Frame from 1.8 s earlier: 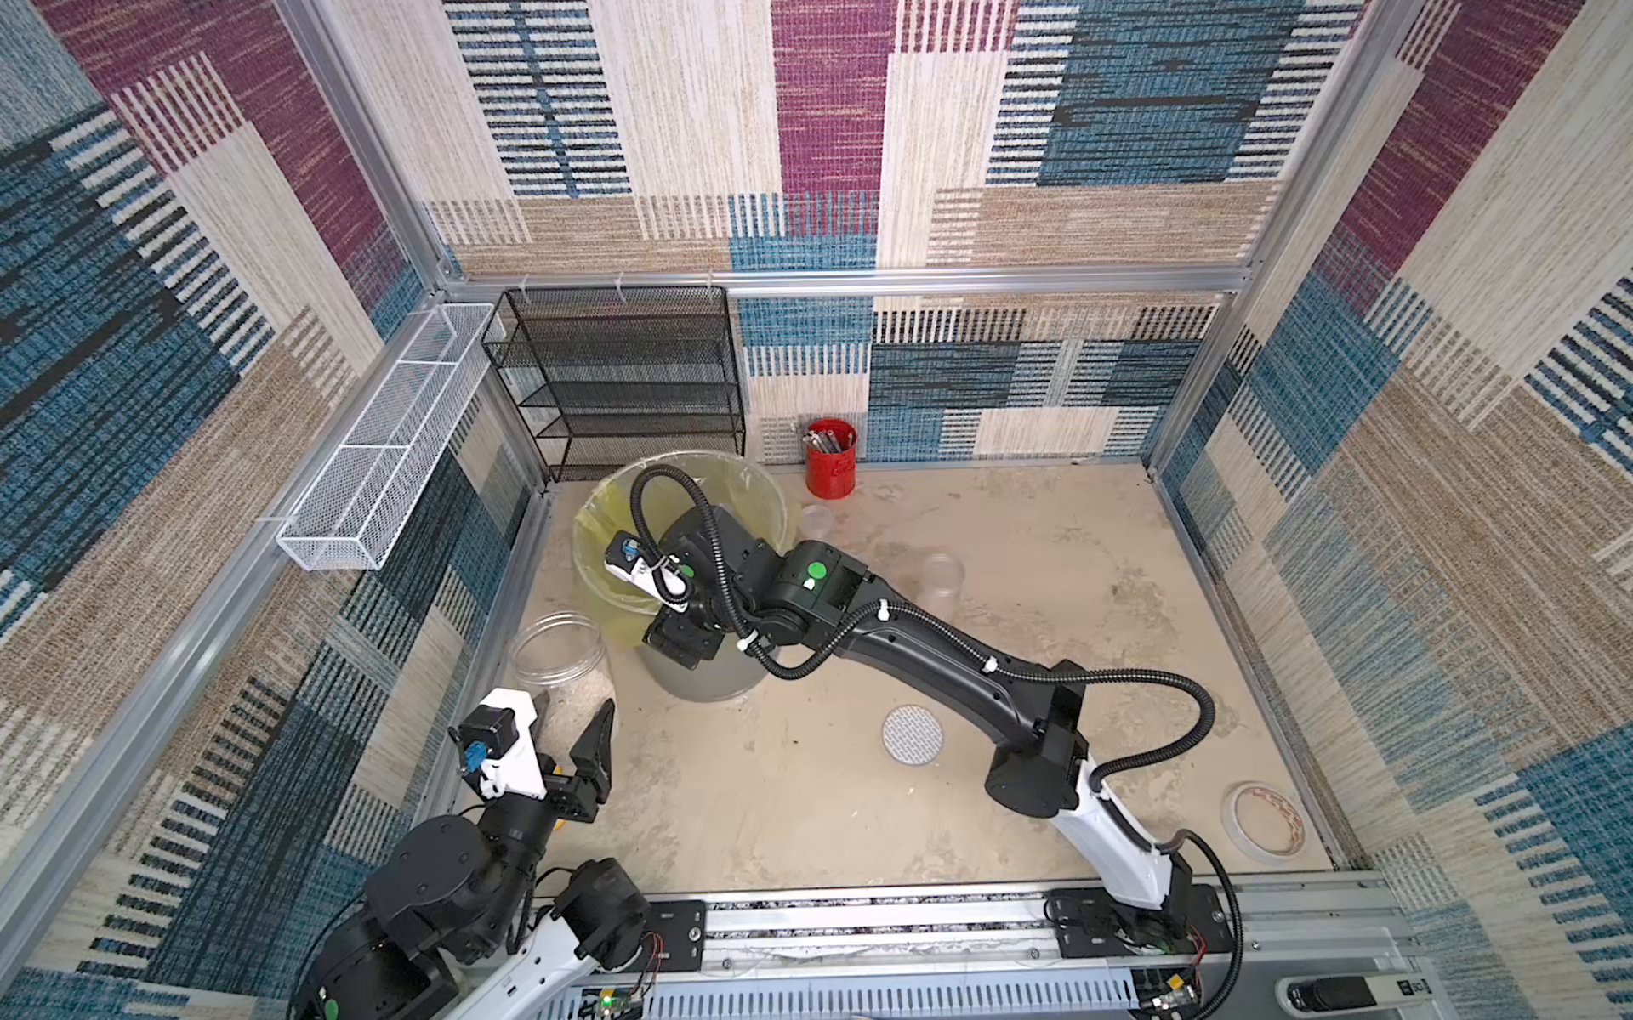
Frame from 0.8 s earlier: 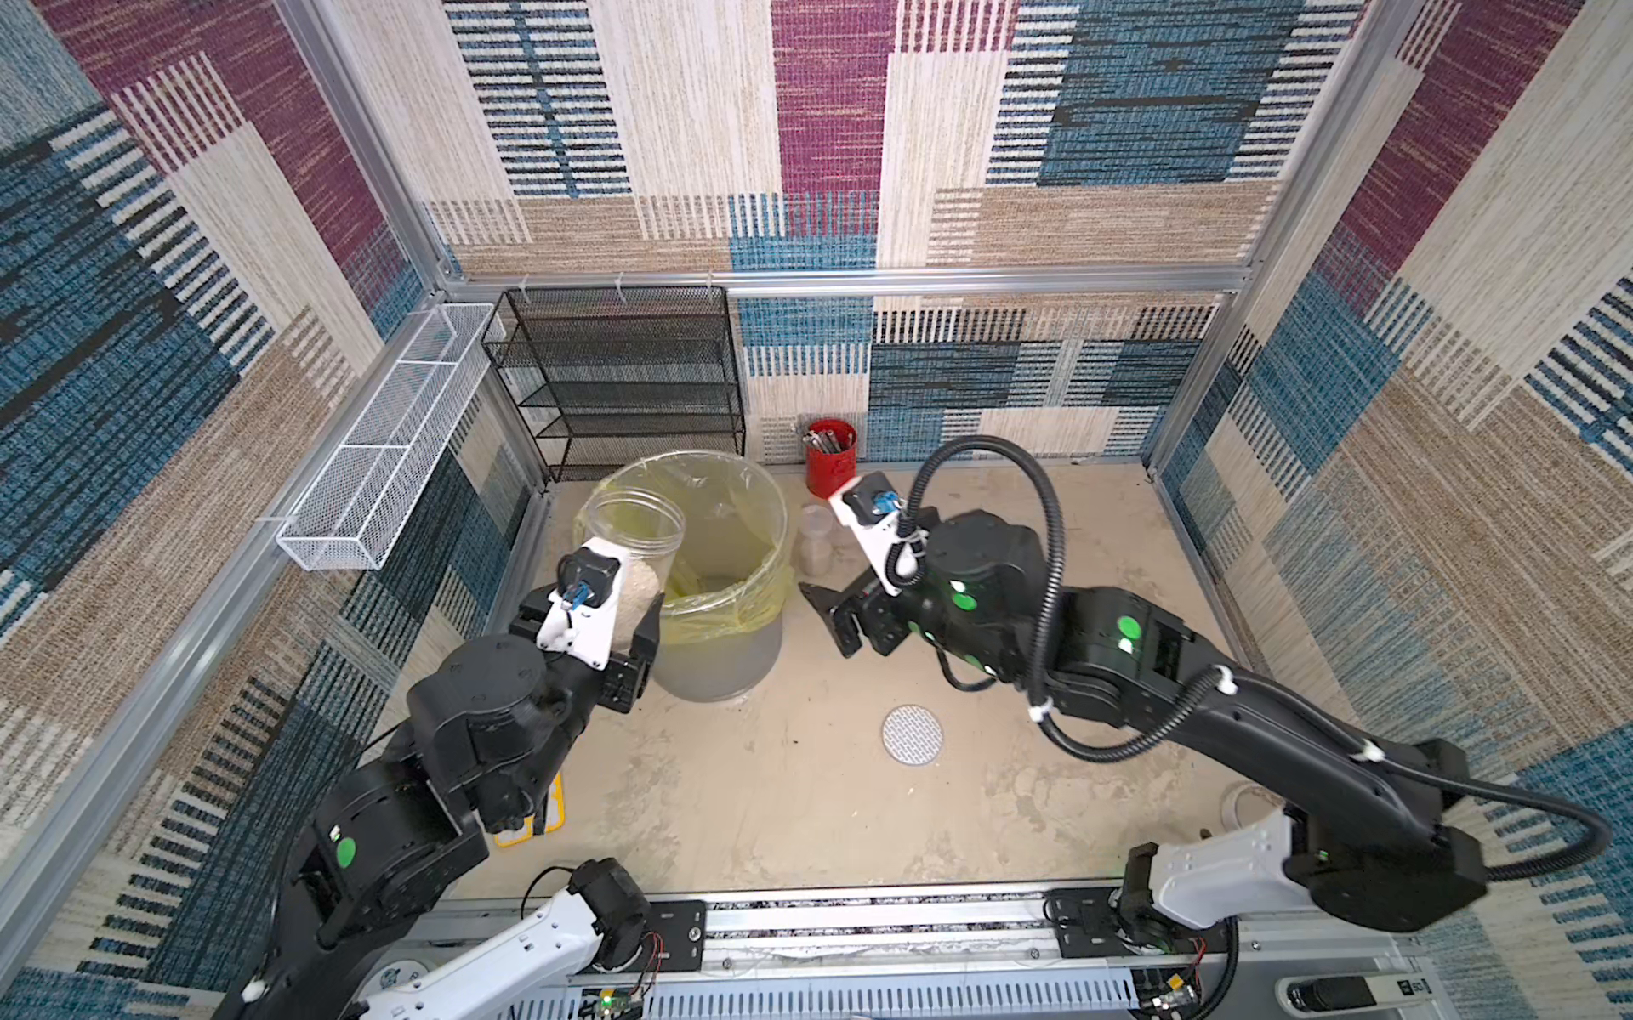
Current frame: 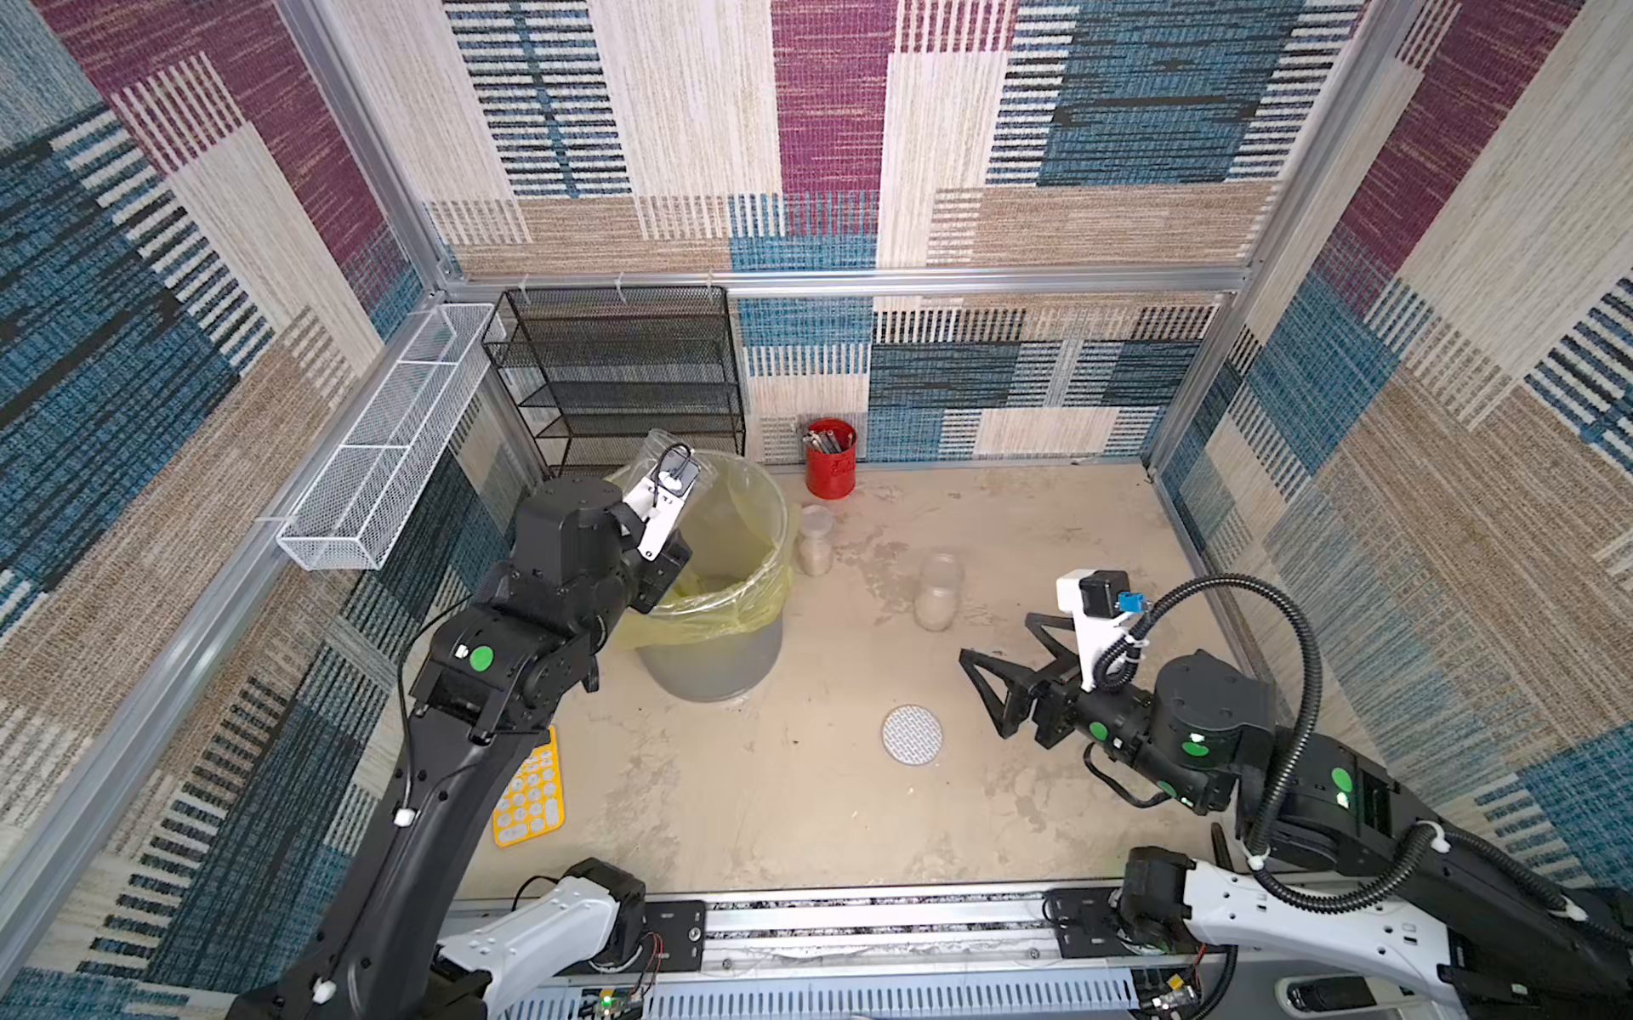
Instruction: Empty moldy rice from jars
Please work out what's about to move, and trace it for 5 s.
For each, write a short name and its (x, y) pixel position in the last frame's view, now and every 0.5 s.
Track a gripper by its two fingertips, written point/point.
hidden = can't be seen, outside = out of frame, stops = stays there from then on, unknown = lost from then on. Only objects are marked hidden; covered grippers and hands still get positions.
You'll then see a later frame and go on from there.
large clear jar: (648, 484) (644, 512) (658, 527) (675, 536) (684, 540) (692, 543) (699, 545) (696, 543) (692, 541) (681, 544) (677, 550)
robot's left gripper: (620, 499)/(672, 533) (602, 513)/(641, 554) (609, 521)/(634, 566) (631, 492)/(638, 541) (665, 495)/(660, 544) (653, 504)/(646, 553) (643, 505)/(636, 555) (630, 494)/(626, 546) (630, 491)/(627, 543) (636, 495)/(631, 547) (601, 509)/(600, 563)
robot's right gripper: (961, 654)/(1024, 620) (975, 677)/(1036, 643) (980, 697)/(1039, 667) (978, 701)/(1034, 669) (998, 701)/(1050, 671) (998, 701)/(1051, 671) (986, 703)/(1039, 672) (985, 702)/(1038, 671) (985, 702)/(1038, 671) (974, 702)/(1028, 671) (970, 700)/(1022, 667)

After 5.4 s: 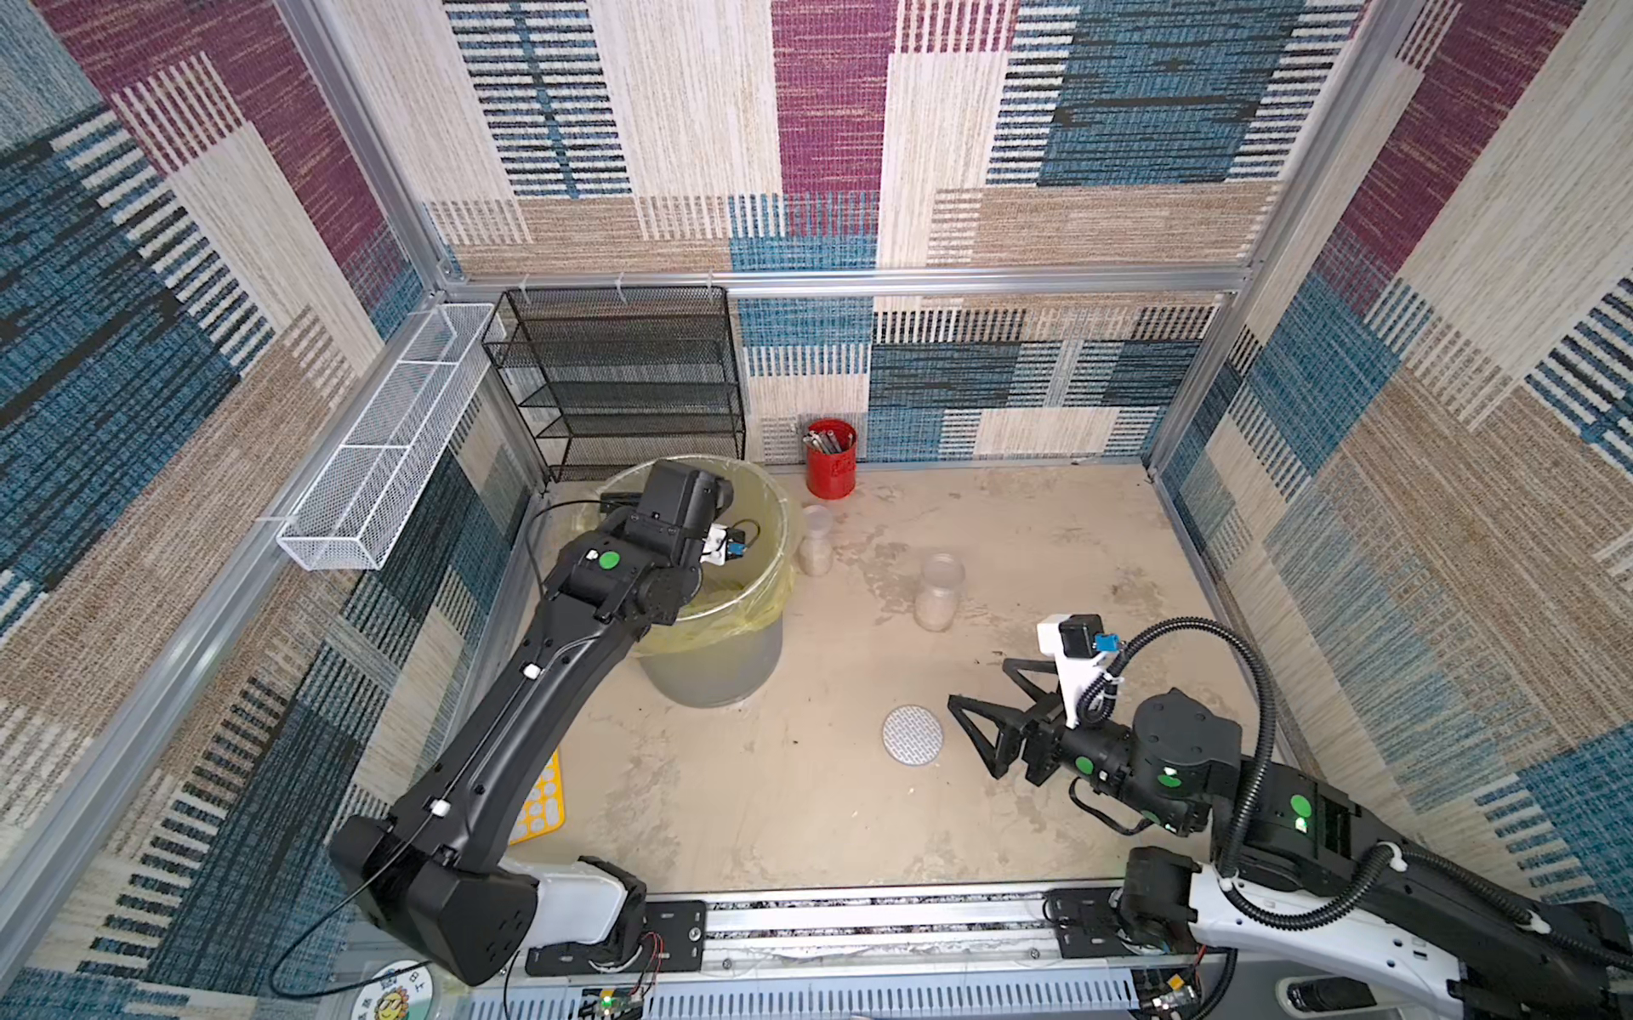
large clear jar: (684, 543) (663, 535) (661, 505) (694, 513) (731, 562) (754, 592) (801, 626) (830, 643) (838, 647) (844, 654) (851, 652)
robot's left gripper: (613, 501)/(613, 554) (598, 491)/(605, 545) (624, 503)/(656, 552) (650, 517)/(696, 563) (701, 567)/(745, 609) (735, 600)/(774, 641) (796, 635)/(826, 683) (818, 643)/(846, 693) (822, 640)/(851, 689) (833, 645)/(859, 695) (839, 641)/(864, 694)
robot's right gripper: (949, 701)/(1002, 666) (952, 698)/(1004, 663) (937, 681)/(992, 645) (914, 659)/(973, 637) (908, 641)/(961, 626) (933, 618)/(987, 608) (936, 582)/(996, 586) (858, 584)/(911, 579) (857, 623)/(900, 613) (860, 633)/(877, 629) (877, 630)/(885, 628)

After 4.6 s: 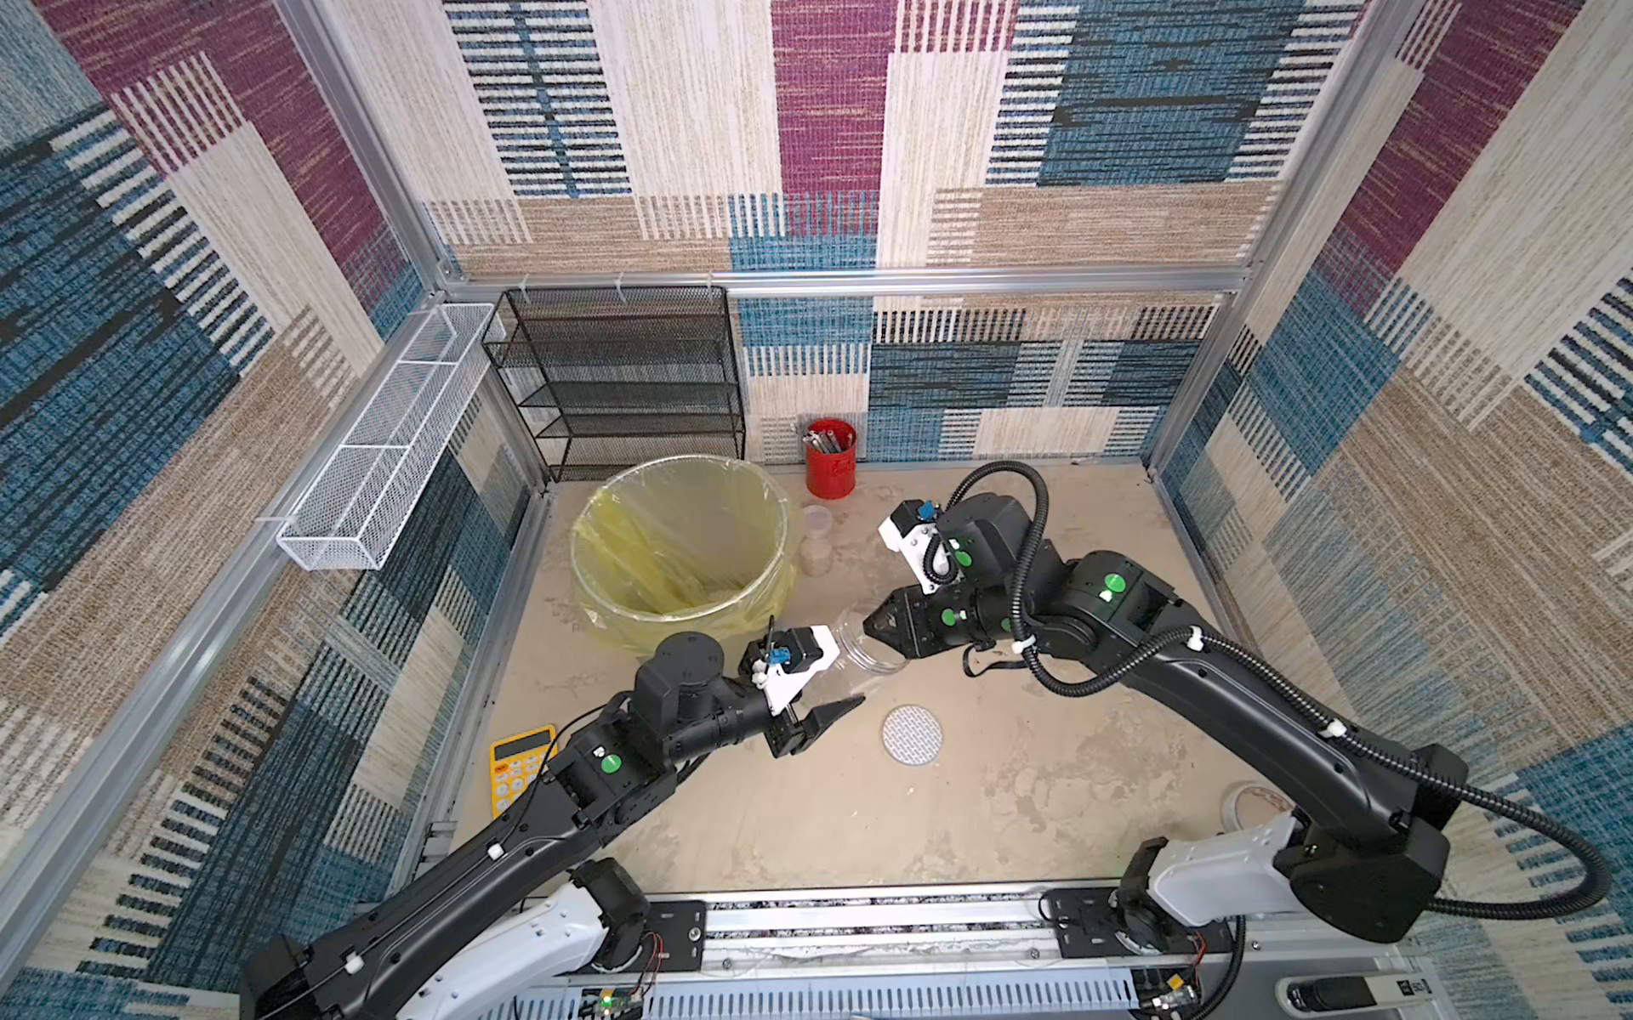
large clear jar: (845, 655) (853, 651) (862, 647) (882, 626) (950, 592) (1047, 580) (1091, 592) (1090, 607) stops
robot's left gripper: (833, 644)/(860, 695) (840, 640)/(864, 693) (846, 631)/(869, 687) (832, 609)/(873, 690) (828, 609)/(870, 688) (864, 569)/(906, 645) (870, 565)/(916, 631) (872, 580)/(921, 637) (866, 579)/(923, 625) (866, 566)/(924, 612) (850, 580)/(907, 632)
robot's right gripper: (864, 630)/(876, 627) (880, 628)/(887, 626) (893, 618)/(900, 616) (910, 609)/(915, 607) (986, 572)/(992, 571) (1105, 584)/(1111, 586) (1109, 593)/(1114, 593) (1105, 599)/(1128, 602) (1091, 587)/(1145, 594) (1101, 522)/(1176, 535) (1019, 508)/(1091, 511)

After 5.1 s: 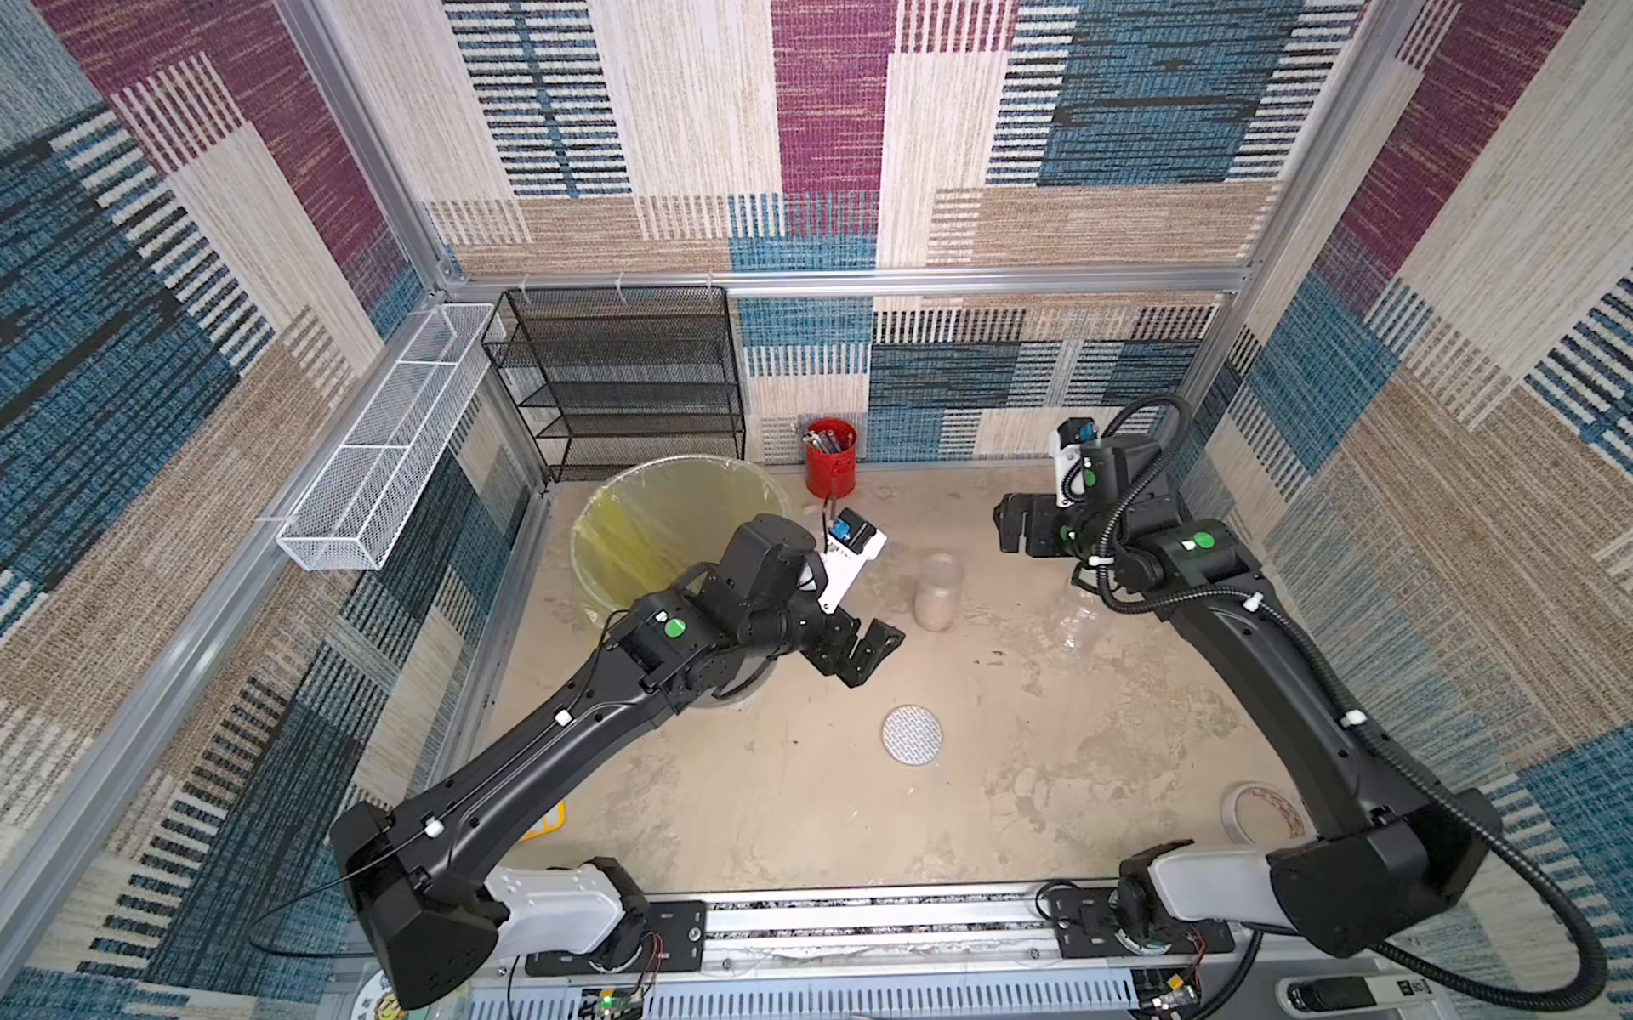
small clear jar of rice: (936, 589) (936, 589) (936, 589) (936, 589) (936, 589) (947, 581) (947, 618) (951, 633) stops
robot's left gripper: (844, 591)/(902, 640) (782, 654)/(845, 692) (785, 663)/(847, 699) (790, 662)/(851, 699) (796, 667)/(856, 704) (806, 652)/(864, 697) (885, 619)/(930, 685) (926, 611)/(960, 672) stops
robot's right gripper: (998, 513)/(1070, 512) (934, 568)/(996, 565) (912, 586)/(971, 579) (918, 585)/(969, 579) (923, 584)/(963, 579) (931, 566)/(972, 562) (944, 601)/(982, 595) (946, 626)/(980, 620) stops

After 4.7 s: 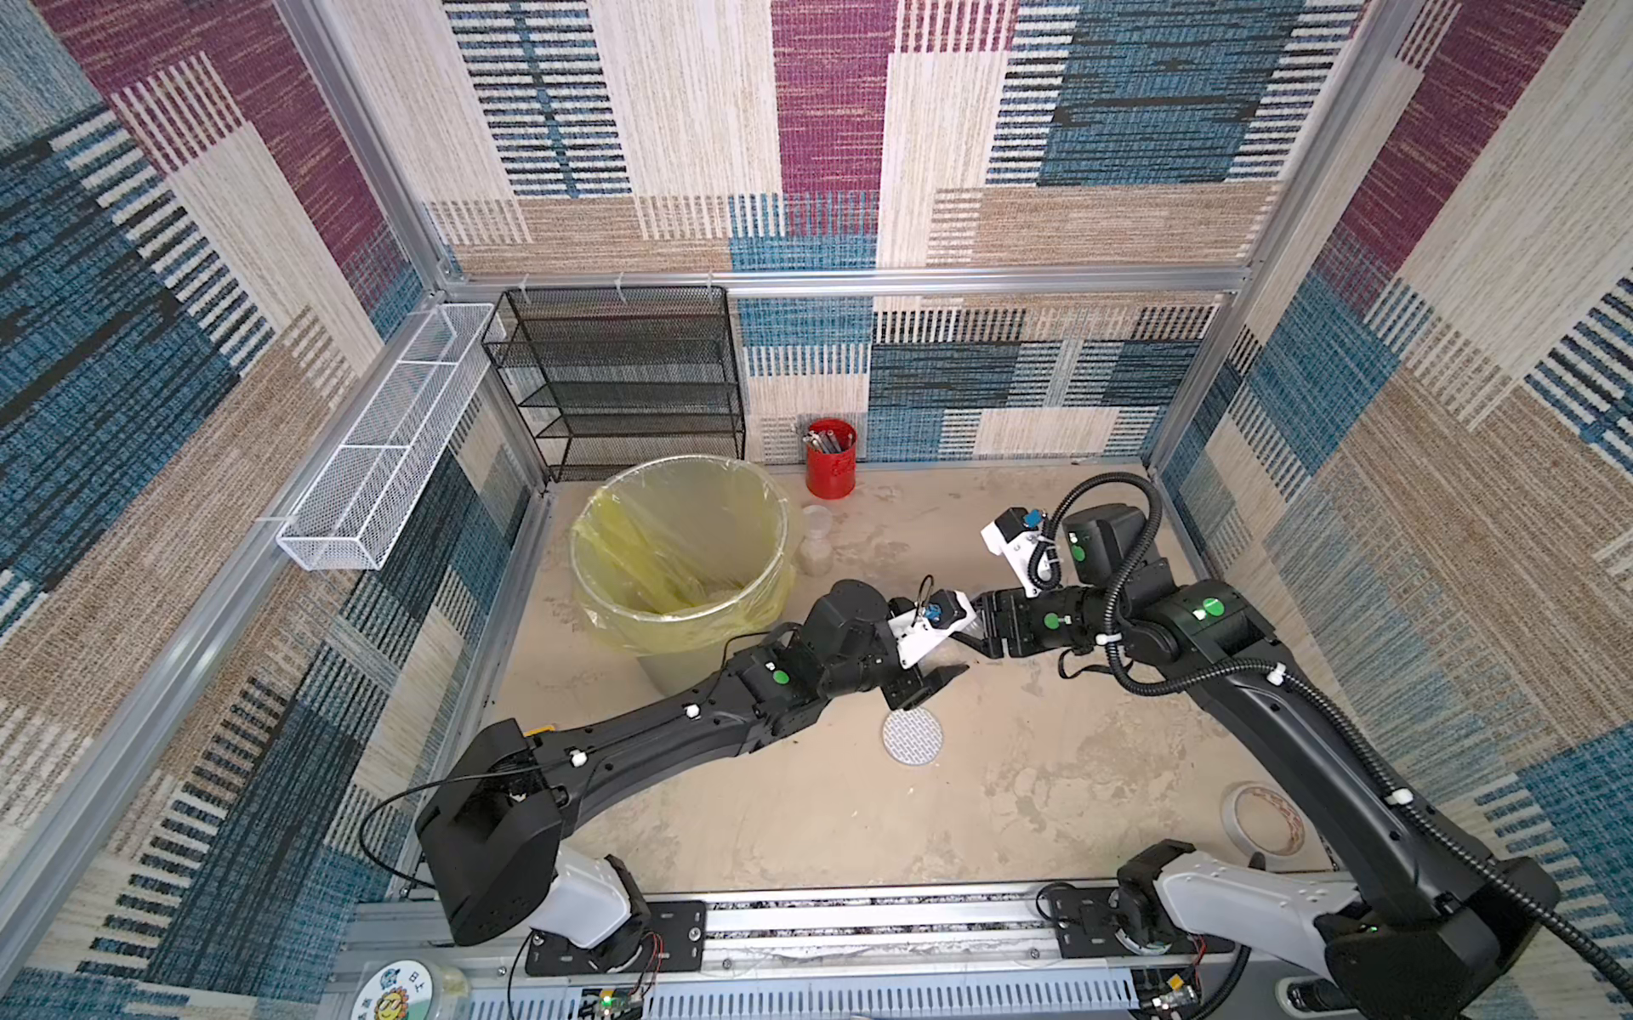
robot's left gripper: (938, 618)/(963, 666) (934, 615)/(960, 662) (928, 617)/(954, 665) (919, 618)/(945, 665) (904, 615)/(933, 661) (894, 612)/(923, 659) (899, 616)/(925, 663) stops
robot's right gripper: (945, 626)/(978, 621) (944, 624)/(976, 617) (939, 625)/(969, 620) (934, 620)/(970, 617) (940, 616)/(986, 615) (948, 580)/(985, 603) (936, 599)/(973, 629) (935, 608)/(965, 629) (938, 612)/(964, 620) (933, 616)/(954, 605) (951, 625)/(965, 584)

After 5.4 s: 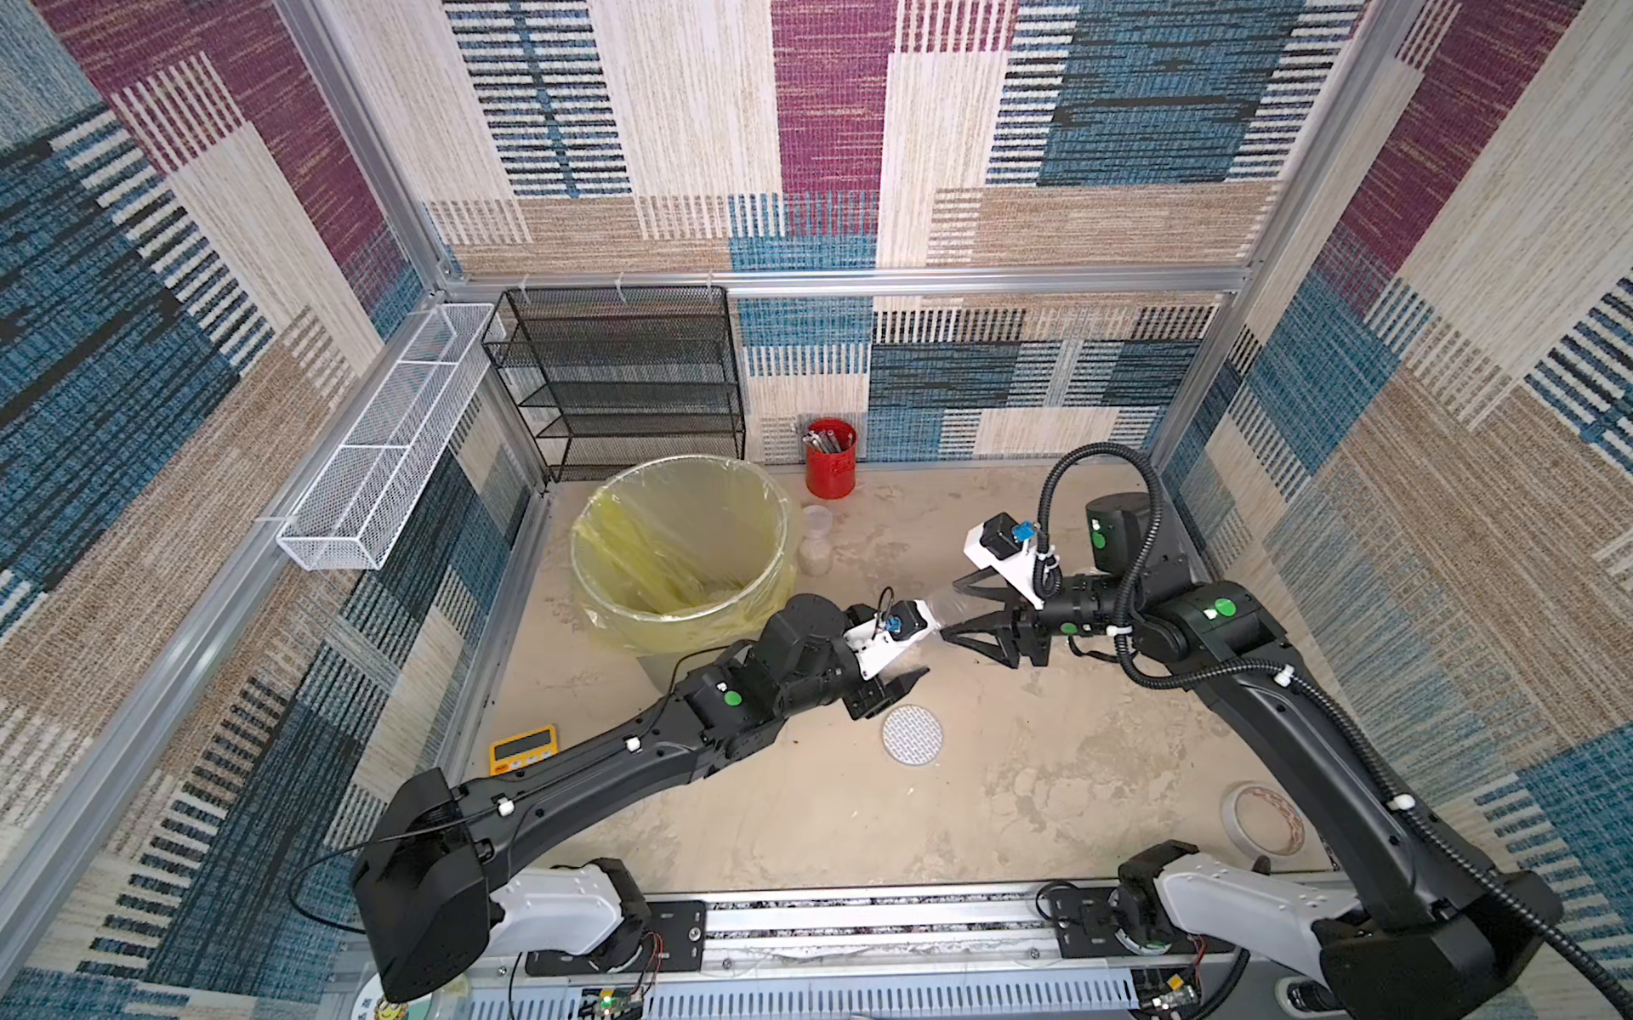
robot's right gripper: (945, 630)/(957, 588) (937, 631)/(948, 589) (931, 620)/(949, 581) (934, 619)/(958, 576) (946, 566)/(975, 531) (943, 572)/(973, 593) (925, 600)/(959, 627) (911, 599)/(949, 622) (908, 607)/(945, 624) (911, 607)/(944, 617) (910, 606)/(935, 594)

